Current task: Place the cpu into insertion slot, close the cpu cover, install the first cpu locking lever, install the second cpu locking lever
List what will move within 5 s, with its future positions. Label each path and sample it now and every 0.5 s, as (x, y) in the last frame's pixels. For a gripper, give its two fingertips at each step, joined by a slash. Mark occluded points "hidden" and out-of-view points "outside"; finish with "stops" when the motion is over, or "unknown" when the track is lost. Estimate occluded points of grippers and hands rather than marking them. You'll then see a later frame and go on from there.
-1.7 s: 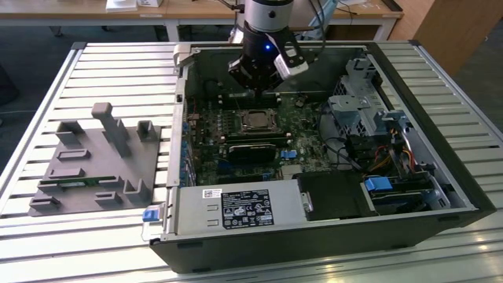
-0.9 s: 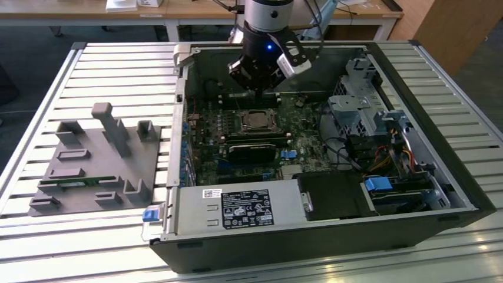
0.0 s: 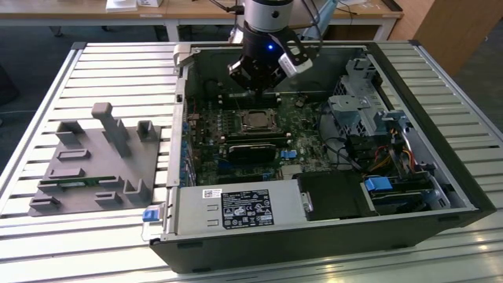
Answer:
gripper: (256, 106)/(256, 106) (256, 106)/(256, 106) (256, 106)/(256, 106) (256, 106)/(255, 106) (254, 106)/(254, 107) (250, 107)/(250, 107) (248, 107)/(247, 107) (247, 107)/(247, 107) (245, 106)/(245, 106) (237, 106)/(237, 106) (233, 107)/(232, 107)

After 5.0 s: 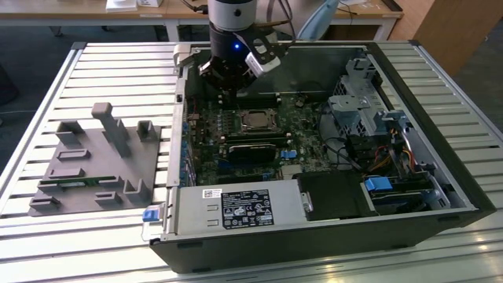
metal cpu locking lever: (237, 103) (237, 103) (237, 103) (237, 103) (237, 103) (237, 103) (238, 103) (240, 103) (243, 103) (247, 103) (250, 103)
gripper: (233, 107)/(232, 107) (231, 106)/(231, 106) (230, 105)/(230, 105) (230, 104)/(229, 104) (229, 102)/(229, 102) (229, 101)/(229, 102) (230, 101)/(230, 101) (233, 101)/(232, 101) (238, 101)/(238, 101) (244, 100)/(244, 100) (245, 100)/(245, 100)

